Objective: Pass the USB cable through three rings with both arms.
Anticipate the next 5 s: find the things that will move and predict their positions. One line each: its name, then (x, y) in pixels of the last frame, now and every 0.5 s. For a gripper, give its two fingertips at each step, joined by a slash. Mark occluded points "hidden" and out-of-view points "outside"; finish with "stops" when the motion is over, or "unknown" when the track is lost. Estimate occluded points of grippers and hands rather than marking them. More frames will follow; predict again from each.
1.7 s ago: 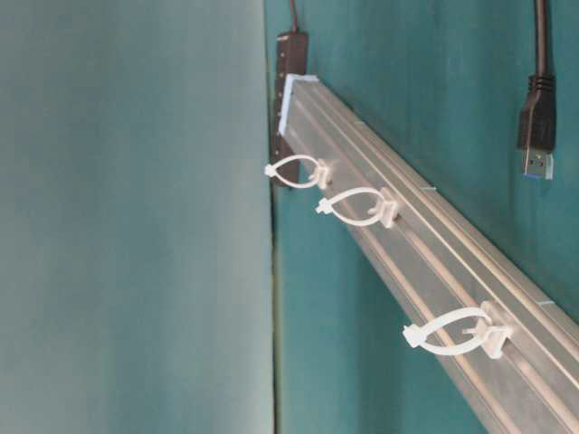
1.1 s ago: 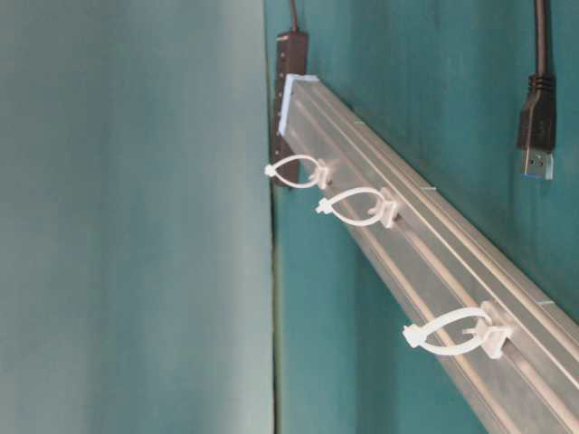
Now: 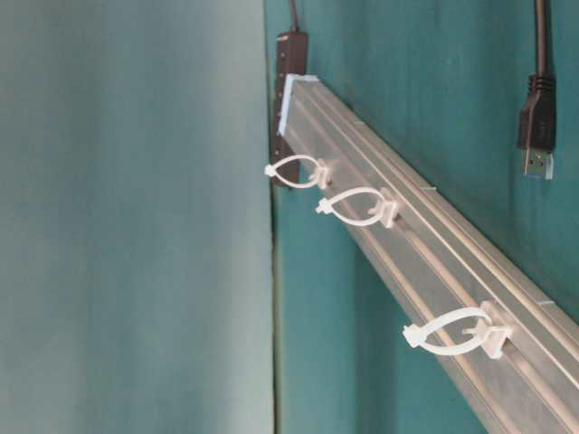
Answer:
black USB cable: (538, 113) (538, 113) (538, 113) (538, 113) (538, 113) (537, 113) (535, 112) (543, 108) (550, 103) (477, 95) (286, 78)
right gripper: outside outside (414, 24)/(430, 0) (452, 17)/(472, 0) (494, 11)/(521, 0) (503, 11)/(536, 0) (508, 12)/(548, 0) (523, 6)/(554, 0) (539, 1)/(561, 0) (464, 0)/(480, 0) (266, 0)/(272, 0)

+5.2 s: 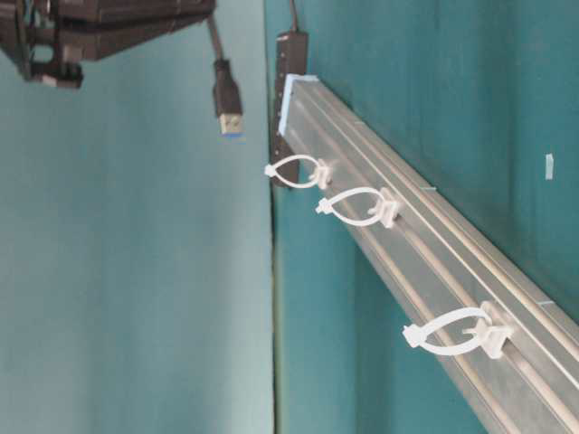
black USB cable: (226, 87) (181, 114) (171, 82) (209, 86) (245, 104) (258, 112) (265, 118) (272, 124) (280, 131) (283, 139) (283, 149)
right gripper: (211, 11)/(214, 3) (169, 64)/(172, 55) (151, 42)/(154, 35) (178, 52)/(181, 44) (213, 69)/(217, 61) (226, 76)/(230, 68) (235, 81)/(238, 73) (243, 86)/(246, 78) (249, 93)/(253, 84) (252, 99)/(256, 89) (253, 106)/(258, 96)

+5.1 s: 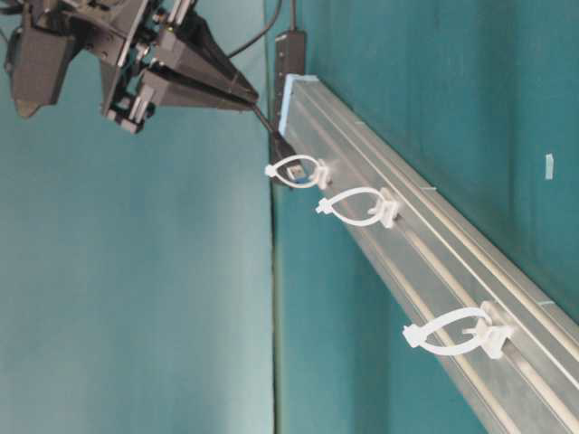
black USB cable: (283, 151) (292, 161) (296, 169) (300, 177) (311, 191) stops
right gripper: (253, 108)/(258, 98) (263, 119)/(269, 110) (267, 126)/(273, 116) (271, 132)/(277, 123) (280, 146)/(285, 136) (280, 146)/(285, 137) (280, 146)/(285, 137) (280, 146)/(285, 137) (280, 146)/(286, 137) (279, 150)/(285, 139) (274, 158)/(290, 134)
left gripper: outside outside outside (102, 354)/(110, 361) (189, 288)/(194, 297) (243, 226)/(249, 253) (318, 179)/(319, 208) (323, 186)/(324, 209) (322, 198)/(326, 212) stops

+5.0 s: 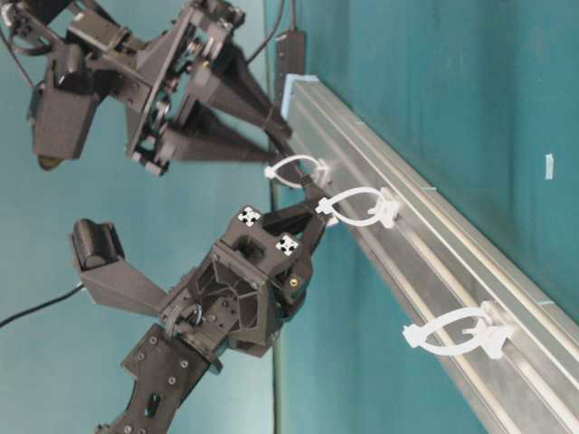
black USB cable: (313, 193) (314, 194) (316, 194) (316, 193) (313, 190) (313, 190) (315, 197) (313, 199) (318, 199) (320, 186) (322, 174)
right gripper: (274, 158)/(290, 134) (237, 177)/(276, 132) (241, 180)/(280, 128) (255, 183)/(293, 128) (295, 187)/(323, 143) (306, 179)/(317, 166) (310, 183)/(317, 175) (309, 185)/(315, 177) (311, 184)/(318, 175) (313, 175)/(322, 165) (315, 165)/(326, 156)
left gripper: (323, 199)/(326, 212) (323, 203)/(328, 217) (324, 201)/(330, 219) (323, 198)/(330, 219) (318, 193)/(326, 215) (319, 194)/(326, 215) (323, 202)/(329, 222) (320, 205)/(331, 227) (288, 248)/(308, 289) (235, 316)/(264, 343) (181, 383)/(221, 398)

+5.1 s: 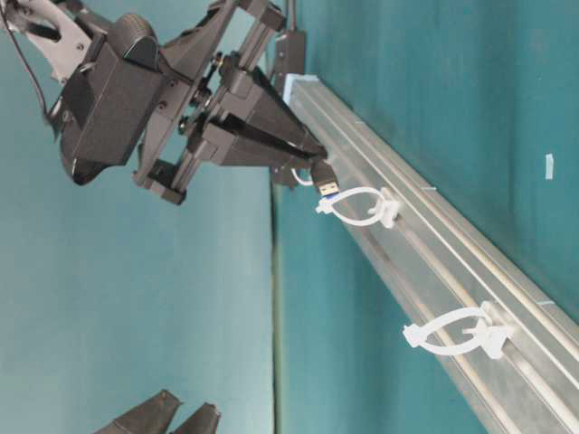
black USB cable: (322, 172) (346, 186) (358, 199) (357, 212) (358, 212) (358, 213) (359, 213) (363, 217) (367, 222) (371, 227) (378, 247)
right gripper: (316, 164)/(327, 154) (335, 173)/(345, 164) (347, 182)/(357, 172) (348, 193)/(358, 184) (348, 193)/(359, 184) (348, 193)/(359, 184) (348, 193)/(359, 184) (337, 203)/(360, 180) (323, 214)/(362, 175) (309, 225)/(363, 169) (300, 229)/(361, 169)
left gripper: (171, 395)/(213, 408) (169, 400)/(211, 411) (178, 404)/(218, 416) (220, 375)/(253, 392) (290, 280)/(311, 304) (348, 207)/(360, 237) (366, 213)/(378, 239) (375, 220)/(385, 243) (383, 227)/(391, 247) (391, 234)/(396, 251) (400, 257)/(406, 274)

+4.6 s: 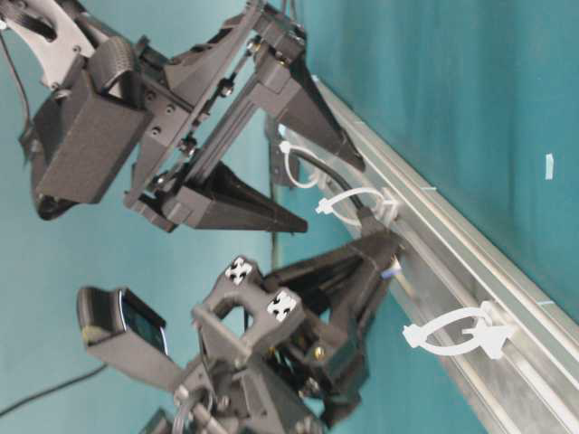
black USB cable: (372, 228) (379, 252) (383, 270) (379, 270) (380, 270) (382, 270) (391, 266) (400, 263) (408, 268) (411, 274) (423, 294)
right gripper: (307, 227)/(364, 168) (299, 229)/(360, 169) (302, 234)/(366, 176) (339, 249)/(394, 204) (355, 250)/(387, 226) (368, 249)/(383, 241) (374, 244)/(389, 235) (379, 239)/(394, 229) (385, 242)/(400, 232) (388, 247)/(403, 237) (398, 264)/(413, 253)
left gripper: (393, 235)/(397, 251) (401, 262)/(408, 279) (407, 283)/(415, 300) (404, 281)/(412, 298) (404, 281)/(412, 298) (404, 281)/(413, 298) outside outside outside outside outside

